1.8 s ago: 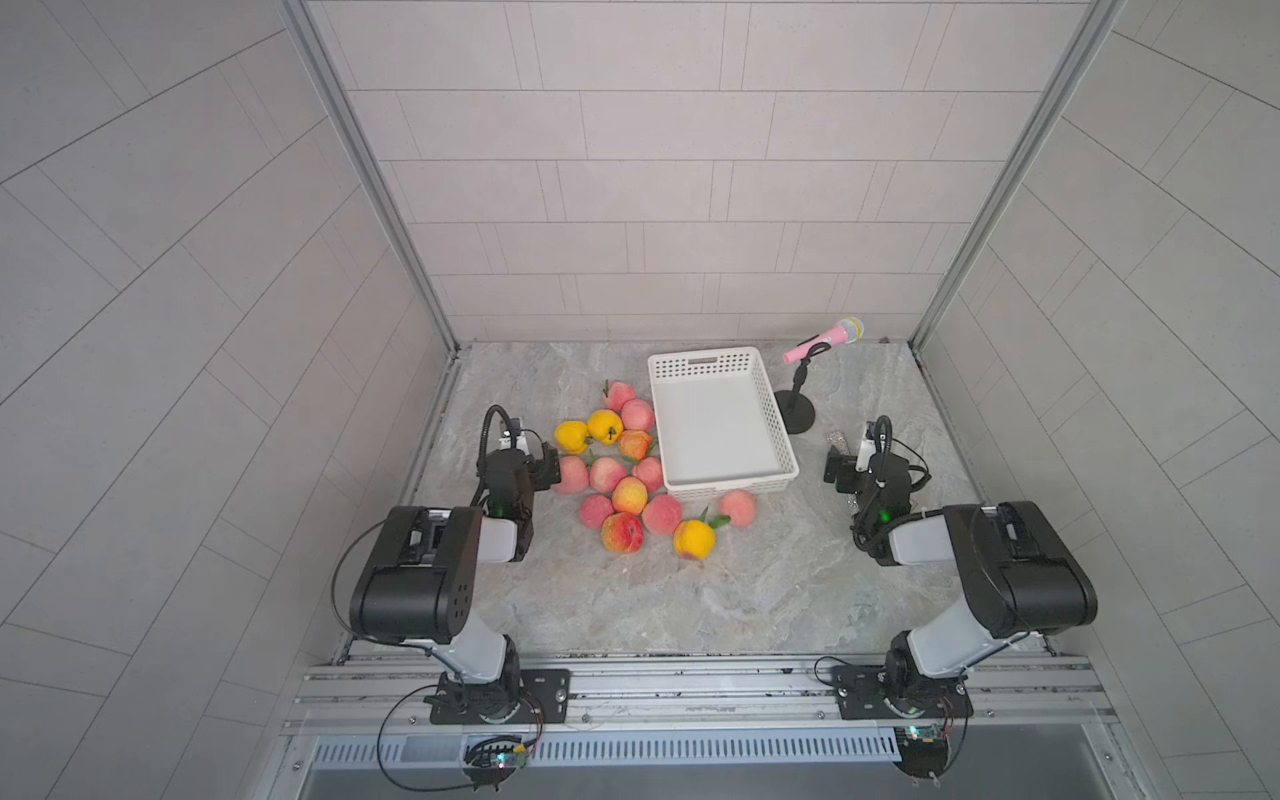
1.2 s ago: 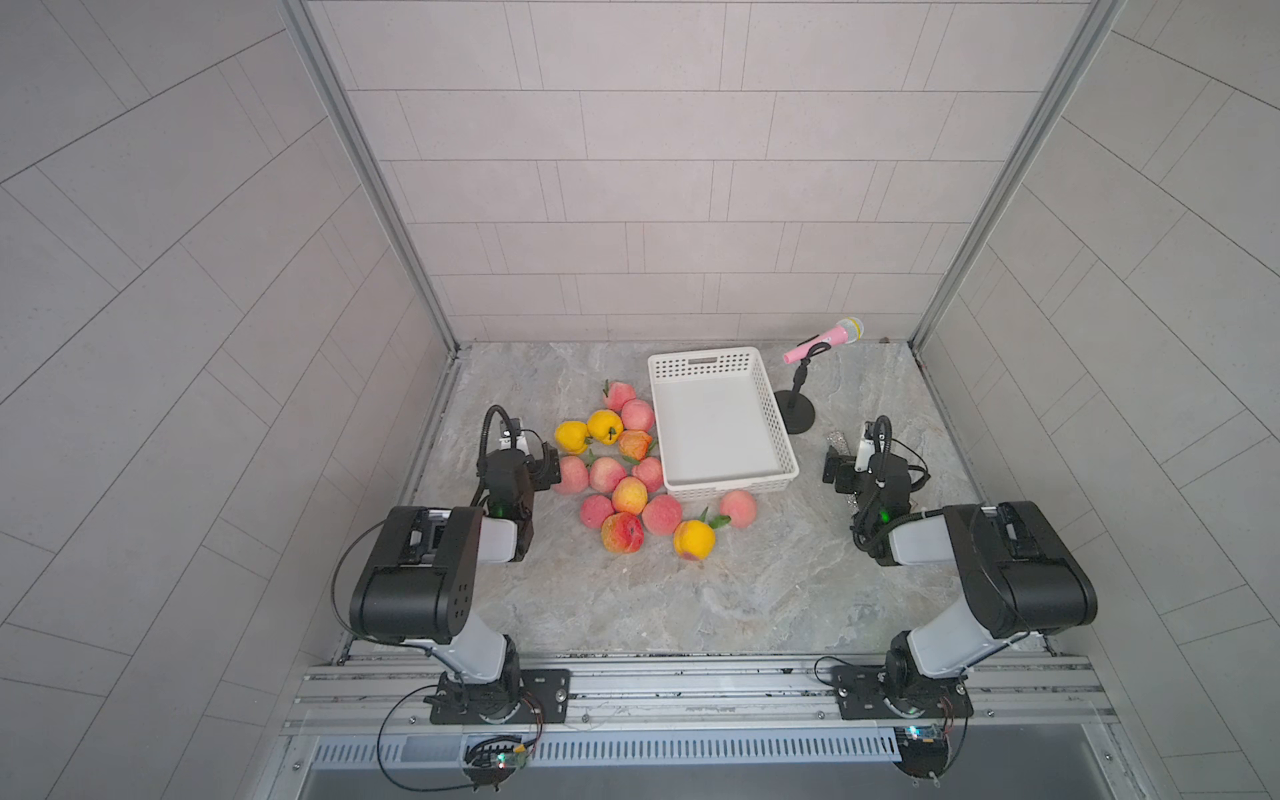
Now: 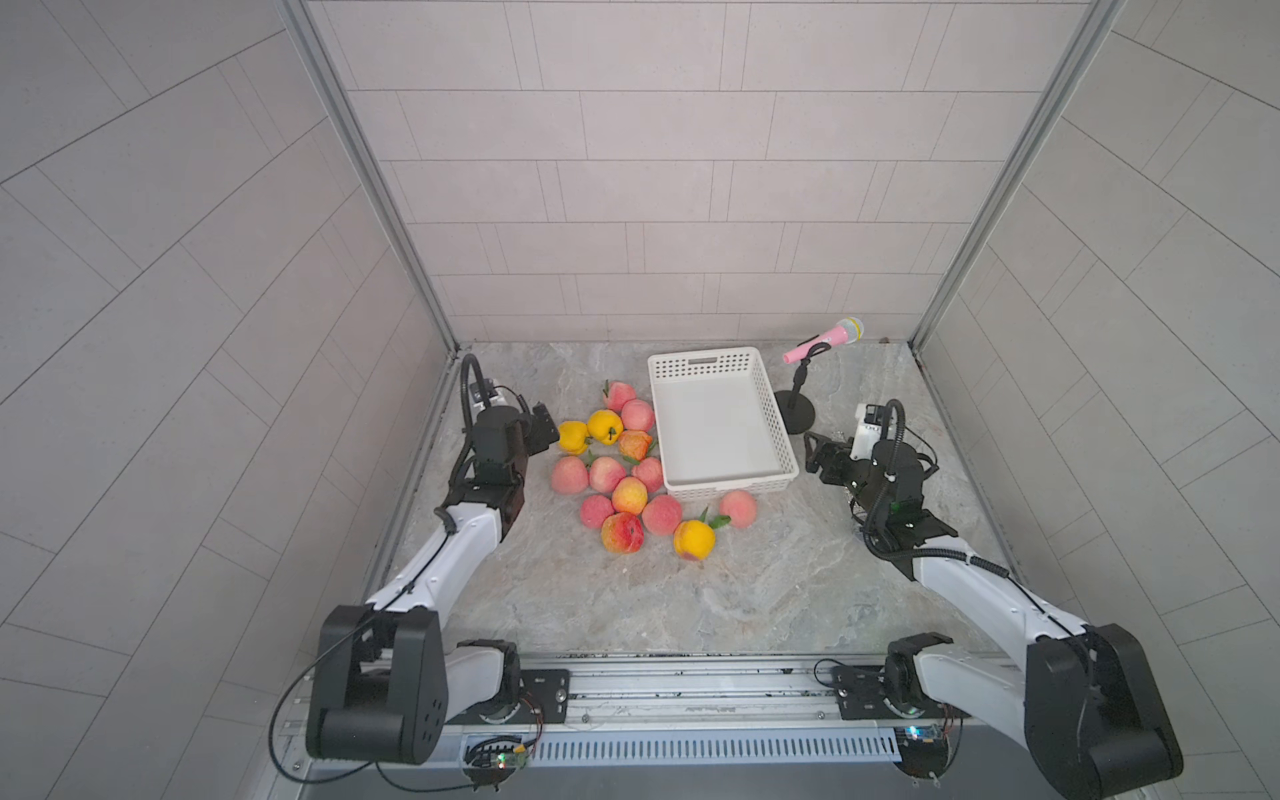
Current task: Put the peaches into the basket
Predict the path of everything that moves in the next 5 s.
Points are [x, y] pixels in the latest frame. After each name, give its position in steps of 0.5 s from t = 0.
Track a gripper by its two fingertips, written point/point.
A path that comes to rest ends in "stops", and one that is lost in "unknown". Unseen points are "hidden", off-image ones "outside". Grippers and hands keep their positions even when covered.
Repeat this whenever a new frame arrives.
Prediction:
pink peach with leaf: [618, 396] [618, 396] [618, 396] [618, 396] [619, 394] [623, 382] [656, 375] hidden [676, 396] stops
left gripper: [546, 406]/[556, 438] [596, 372]/[602, 402] [607, 373]/[612, 401] [619, 373]/[622, 401] [628, 372]/[630, 398] [626, 362]/[628, 388] [657, 357]/[657, 385] [684, 363]/[680, 391] [693, 376]/[686, 402] stops
right gripper: [808, 434]/[808, 470] [764, 454]/[778, 490] [757, 460]/[772, 494] [750, 465]/[767, 499] [744, 470]/[762, 502] [744, 470]/[762, 502] [744, 470]/[762, 502] [744, 470]/[762, 502] [744, 470]/[762, 503] [747, 473]/[764, 507] [748, 480]/[764, 512]

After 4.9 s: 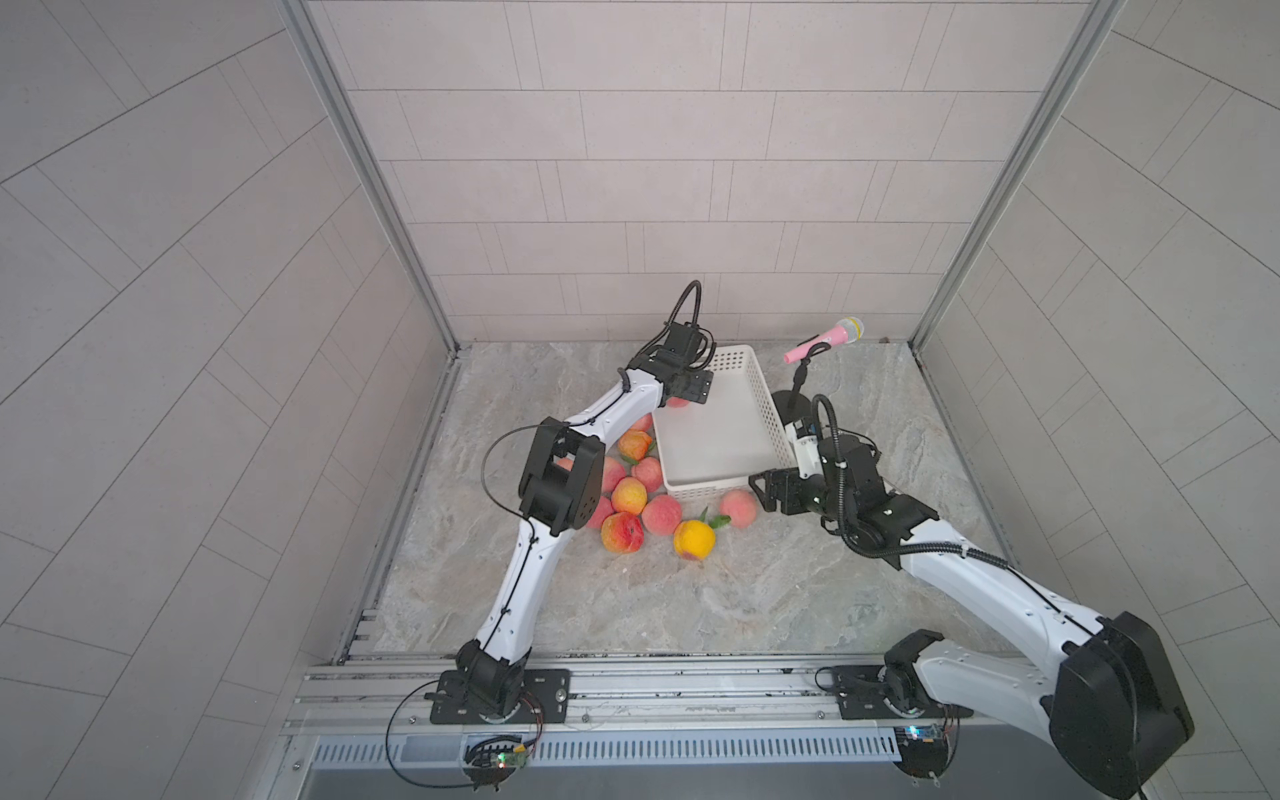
pink peach with leaf: [736, 508] [736, 508] [736, 508] [736, 508] [743, 506] hidden hidden hidden hidden hidden [754, 454]
left gripper: [708, 376]/[698, 404] [676, 383]/[670, 413] [645, 389]/[641, 422] [632, 393]/[630, 426] [631, 395]/[629, 427] stops
right gripper: [750, 478]/[766, 510] [742, 486]/[754, 518] [735, 493]/[743, 525] [731, 496]/[737, 527] [737, 496]/[744, 526] [741, 483]/[749, 513] [738, 462]/[746, 490] [736, 440]/[744, 468] [732, 444]/[742, 472] [728, 440]/[737, 469] [726, 434]/[734, 466]

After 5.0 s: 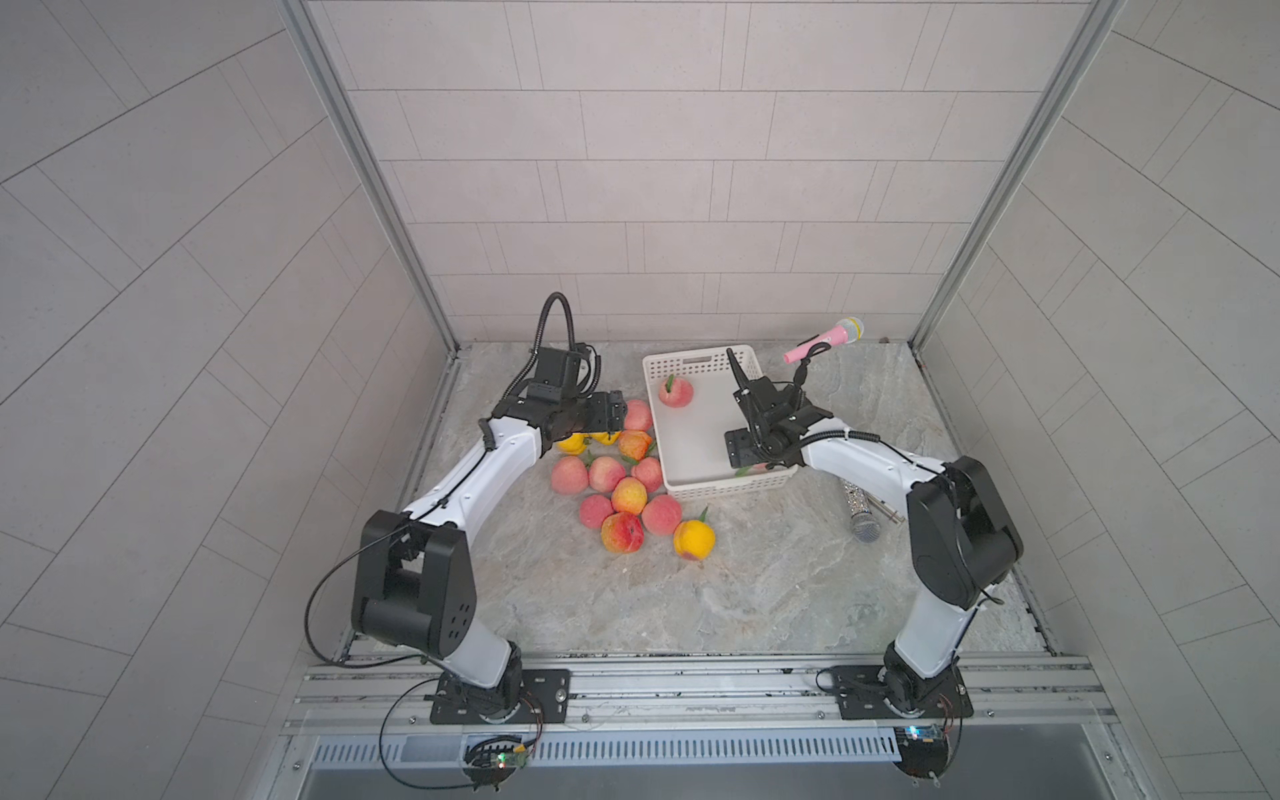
pink peach: [636, 416] [636, 416] [636, 416] [636, 416] [631, 414] [625, 412] hidden hidden hidden hidden [680, 418]
left gripper: [622, 394]/[620, 430] [626, 386]/[624, 419] [630, 378]/[628, 408] [636, 388]/[634, 418] [638, 391]/[634, 418] [640, 393]/[634, 418] [654, 381]/[647, 408] [674, 372]/[665, 401] [702, 392]/[692, 418] [700, 404]/[688, 428] [706, 410]/[694, 436]
right gripper: [726, 434]/[734, 466] [738, 441]/[745, 474] [750, 448]/[756, 482] stops

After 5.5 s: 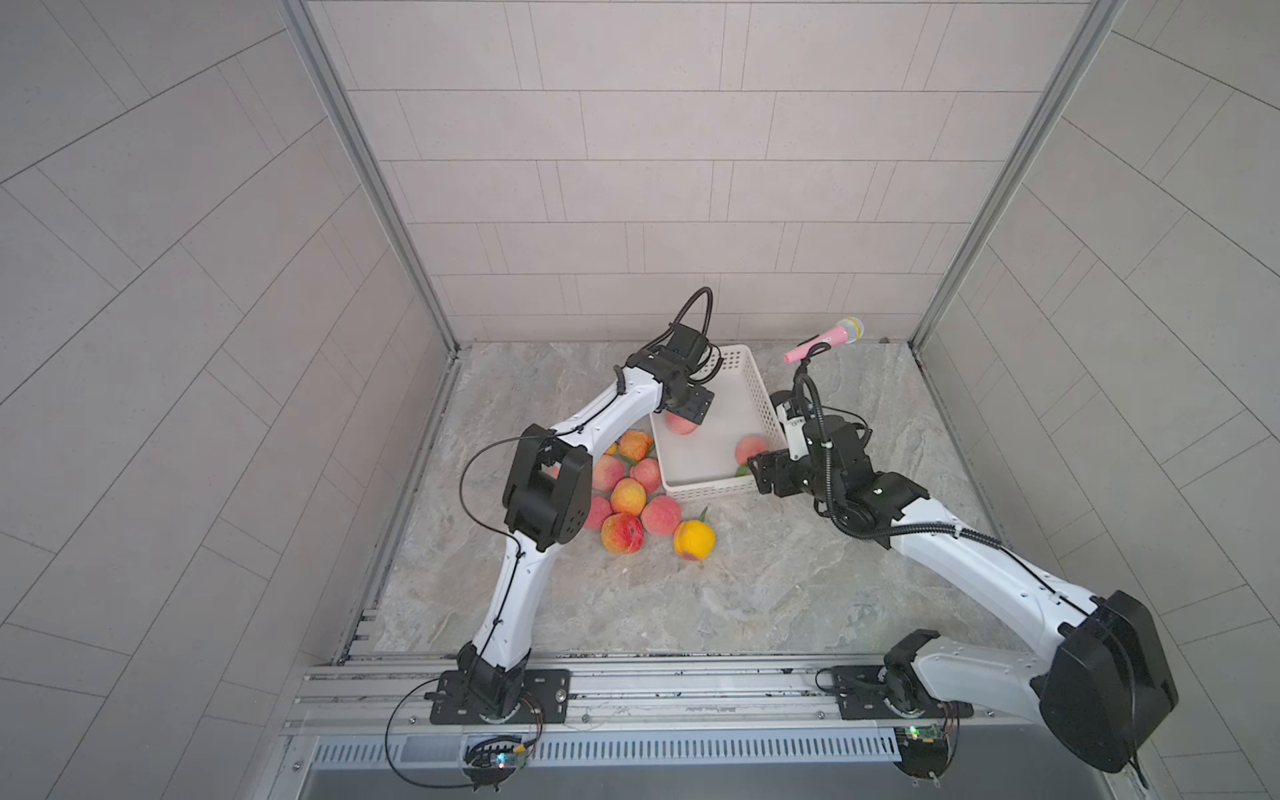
yellow peach with leaf: [694, 538] [694, 538] [694, 538] [694, 538] [695, 538] [701, 524] [713, 490] [726, 456] hidden hidden hidden
left gripper: [710, 394]/[698, 422] [664, 374]/[657, 408] [617, 380]/[614, 414] [585, 384]/[586, 418] stops
right gripper: [750, 458]/[760, 492] [720, 517]/[747, 547] [700, 536]/[727, 566] [690, 539]/[713, 568] [691, 538]/[713, 565] [697, 526]/[719, 552] [708, 496]/[730, 523] [720, 466]/[742, 494] [712, 460]/[730, 488] [704, 453]/[718, 481] [699, 452]/[714, 480]

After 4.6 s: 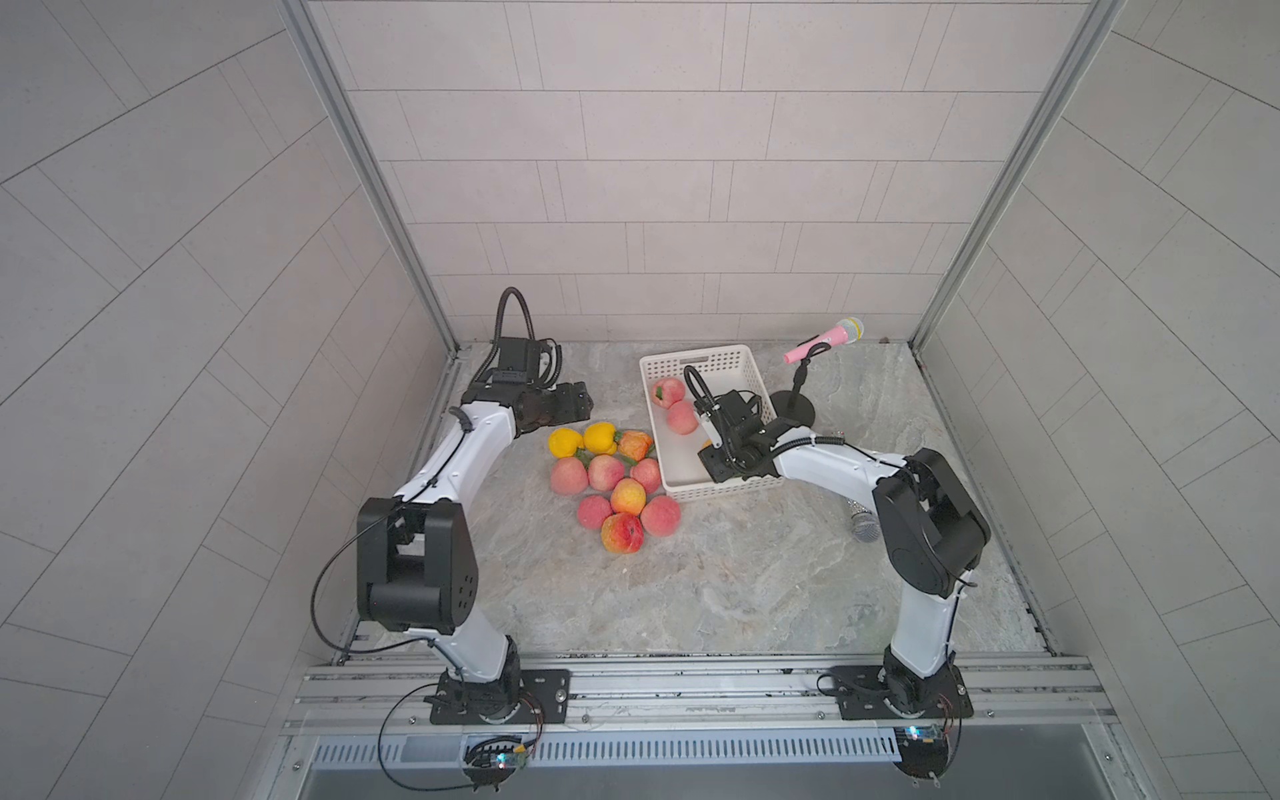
yellow peach with leaf: [564, 442] [564, 442] [564, 442] [564, 442] [563, 442] [562, 442] [560, 433] [599, 416] [665, 433] [676, 443] [677, 446]
left gripper: [584, 384]/[588, 418] [584, 384]/[588, 418] [584, 386]/[588, 418] [580, 395]/[584, 425] [576, 406]/[578, 436] [573, 414]/[574, 442] [571, 407]/[571, 434] [609, 393]/[607, 422] [681, 412]/[674, 439] [697, 424]/[688, 450] [703, 427]/[692, 454]
right gripper: [702, 452]/[716, 480] [698, 452]/[714, 480] [698, 450]/[714, 480] [705, 449]/[720, 480] [709, 449]/[723, 481] [711, 451]/[725, 483] [716, 453]/[731, 486] [720, 455]/[736, 488] [741, 458]/[754, 491] stops

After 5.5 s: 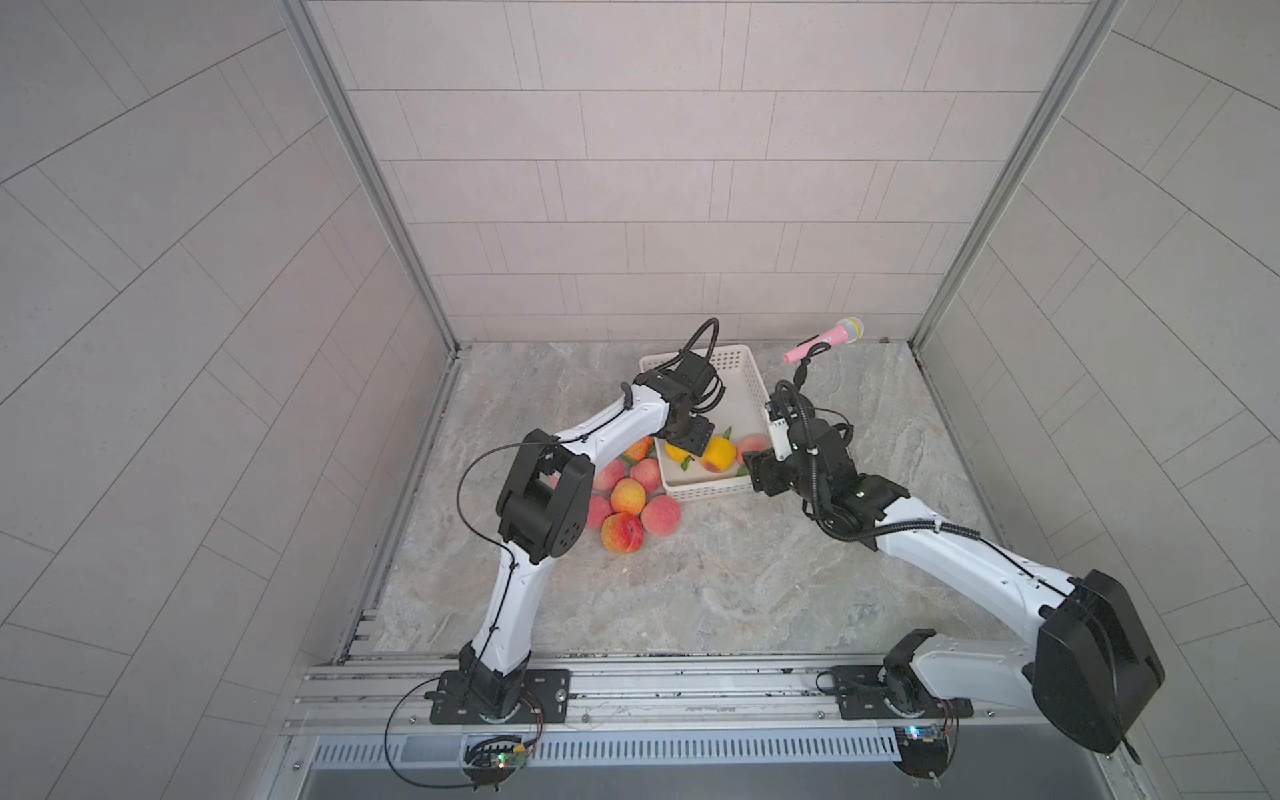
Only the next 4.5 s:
left gripper: [710, 426]/[698, 454] [712, 416]/[700, 446] [659, 395]/[651, 427] [607, 387]/[604, 421] [587, 388]/[587, 422] stops
right gripper: [746, 458]/[758, 492] [738, 460]/[752, 494] [702, 506]/[726, 537] [674, 526]/[697, 555] [657, 520]/[673, 549] [651, 514]/[664, 544] [648, 515]/[661, 544] [646, 516]/[658, 544] [652, 516]/[665, 543] [673, 509]/[692, 538]

